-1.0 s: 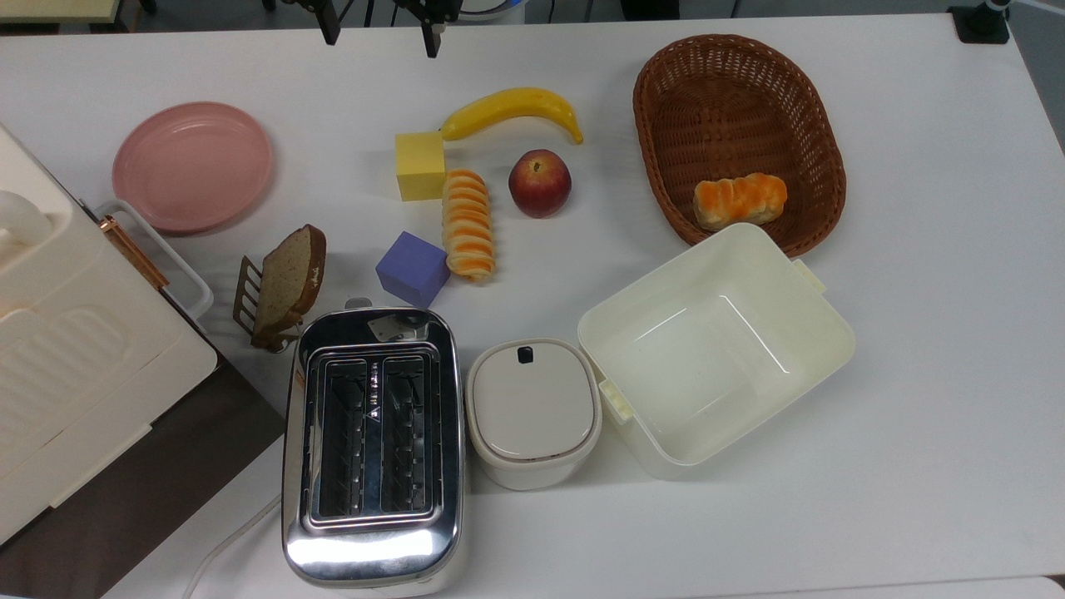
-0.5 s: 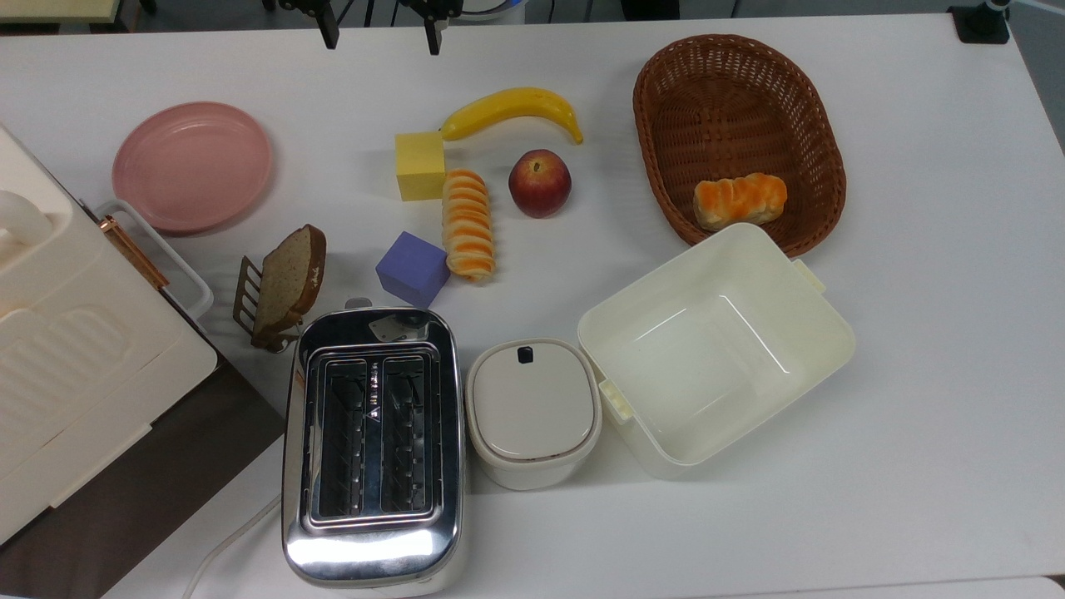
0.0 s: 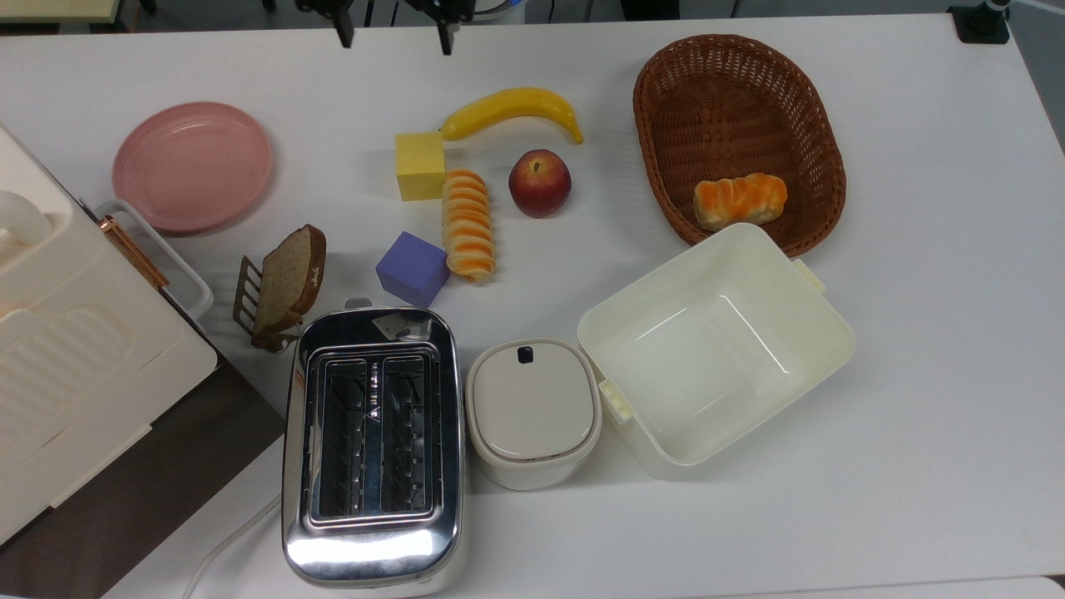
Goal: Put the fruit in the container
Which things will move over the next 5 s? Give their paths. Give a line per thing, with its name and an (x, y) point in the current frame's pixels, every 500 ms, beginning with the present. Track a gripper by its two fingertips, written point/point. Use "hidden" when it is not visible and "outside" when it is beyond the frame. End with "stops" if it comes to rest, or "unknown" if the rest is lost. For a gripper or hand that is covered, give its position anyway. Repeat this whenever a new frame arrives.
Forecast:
gripper: (350, 41)/(441, 48) (364, 42)/(451, 52) (408, 31)/(488, 43) (428, 44)/(506, 54) (452, 70)/(529, 77) (463, 87)/(538, 95) (495, 121)/(567, 133) (499, 148)/(566, 167) (504, 152)/(569, 174) (504, 162)/(566, 183) (505, 167)/(559, 184)

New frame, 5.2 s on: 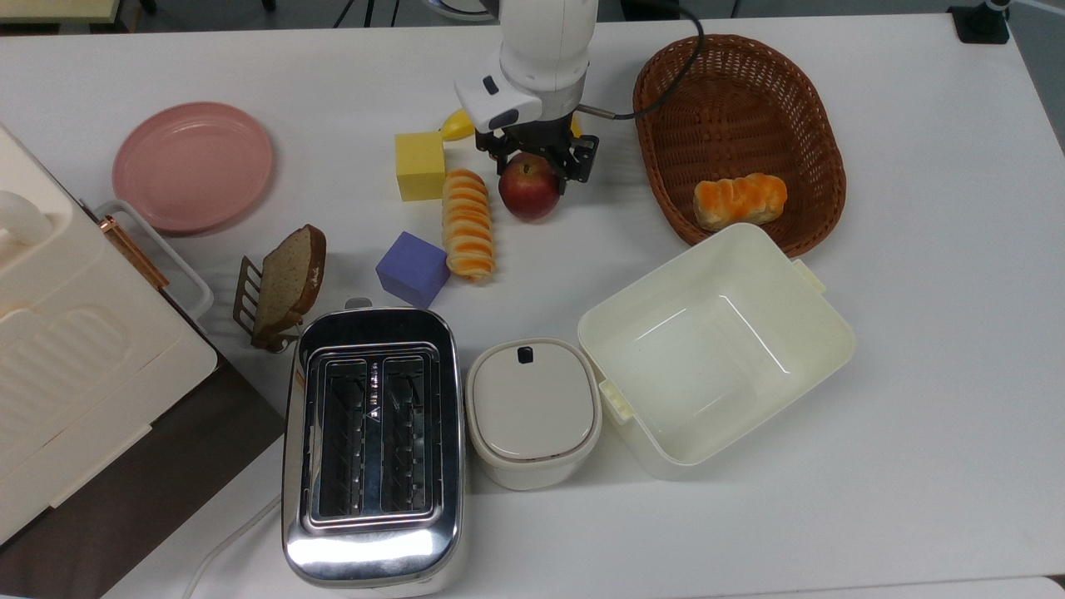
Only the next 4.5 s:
red apple: (529, 186) (547, 197) (636, 238) (675, 278) (693, 305) (690, 317) (692, 328) (716, 348) (759, 377) (757, 380)
gripper: (506, 170)/(561, 188) (514, 182)/(581, 198) (612, 229)/(688, 232) (640, 270)/(717, 269) (658, 302)/(730, 298) (656, 313)/(724, 309) (652, 321)/(718, 316) (643, 319)/(721, 314) (605, 294)/(691, 300) outside/(490, 6)

